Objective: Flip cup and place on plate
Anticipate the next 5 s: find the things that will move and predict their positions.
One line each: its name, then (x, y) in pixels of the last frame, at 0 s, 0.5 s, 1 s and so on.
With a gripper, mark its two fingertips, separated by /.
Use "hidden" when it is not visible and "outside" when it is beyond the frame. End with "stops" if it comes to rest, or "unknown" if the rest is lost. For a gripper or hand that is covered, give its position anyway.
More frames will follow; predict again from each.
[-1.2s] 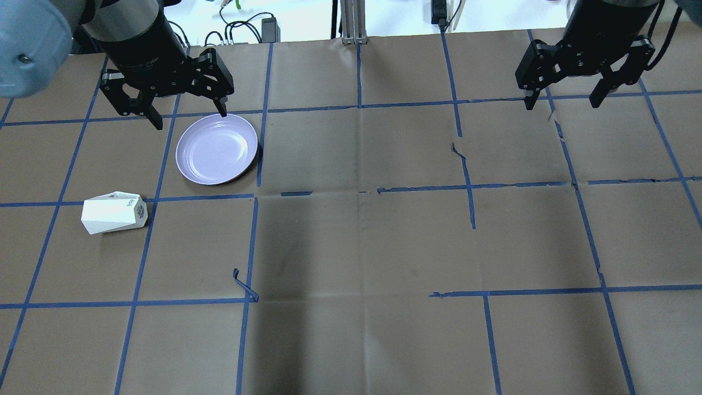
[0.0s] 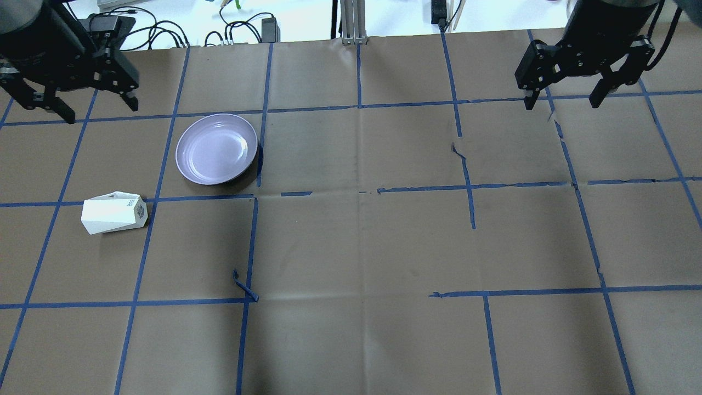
white faceted cup: (114, 213) (114, 213) (114, 213) (114, 213) (114, 213) (114, 213) (114, 213) (114, 213) (85, 198) (59, 176) (47, 147)
robot's left gripper: (77, 118)/(136, 106) outside outside outside (42, 204)/(38, 190) (86, 216)/(68, 203) (102, 217)/(82, 204) (104, 210)/(93, 203) (84, 198)/(83, 197) (27, 165)/(26, 164) (41, 130)/(41, 129)

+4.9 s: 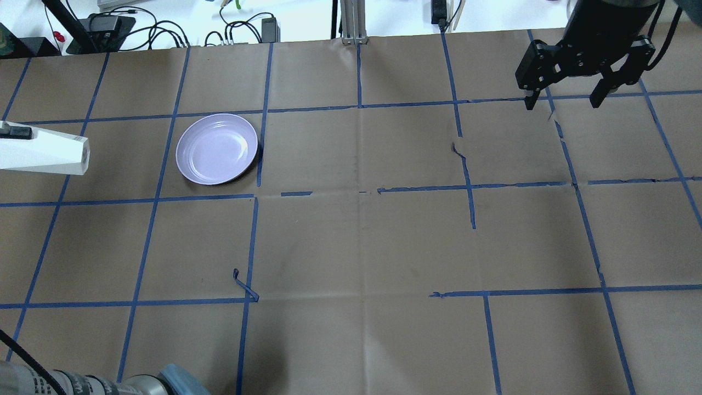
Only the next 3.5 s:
white faceted cup: (40, 150) (106, 122) (153, 109) (183, 115) (202, 132) (209, 144) stops
robot's left gripper: (33, 135)/(32, 134) (114, 101)/(115, 100) (167, 89)/(169, 89) (199, 101)/(201, 101) (218, 124)/(219, 124) (223, 138)/(225, 138) (206, 132)/(231, 130) (188, 131)/(235, 127)

